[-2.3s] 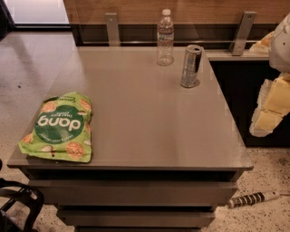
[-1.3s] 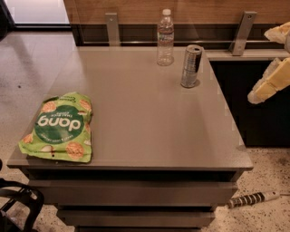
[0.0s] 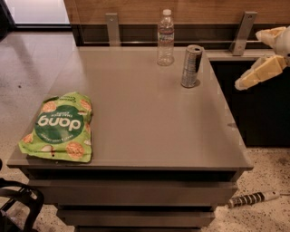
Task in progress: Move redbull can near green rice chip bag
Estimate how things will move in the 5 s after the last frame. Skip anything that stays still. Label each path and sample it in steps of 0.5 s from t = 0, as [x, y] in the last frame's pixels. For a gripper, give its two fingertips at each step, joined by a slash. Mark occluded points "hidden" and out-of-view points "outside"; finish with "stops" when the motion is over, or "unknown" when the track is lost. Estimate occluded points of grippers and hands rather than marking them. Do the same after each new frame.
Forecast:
robot gripper with yellow fingers: [238, 85]/[258, 35] [226, 90]/[246, 47] [218, 88]/[238, 49] [211, 84]/[232, 47] [205, 82]/[224, 47] [199, 80]/[217, 46] [194, 78]/[210, 46] [187, 76]/[201, 48] [183, 71]/[193, 53] [182, 67]/[189, 55] [181, 67]/[188, 55]

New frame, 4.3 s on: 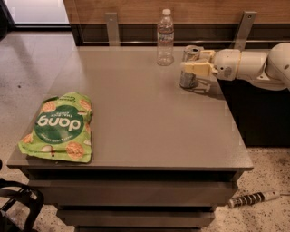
silver Red Bull can: [190, 67] [188, 67] [187, 67] [183, 69] [169, 77] [152, 91] [138, 99] [130, 105] [126, 111] [125, 112] [124, 113]
robot gripper with yellow fingers: [183, 67]/[189, 55] [181, 67]/[188, 55] [179, 66]/[186, 55] [175, 69]/[181, 57] [161, 77]/[168, 63] [142, 91]/[151, 76] [126, 101]/[136, 84] [118, 107]/[128, 89] [115, 114]/[123, 95] [114, 115]/[122, 96] [113, 117]/[122, 97]

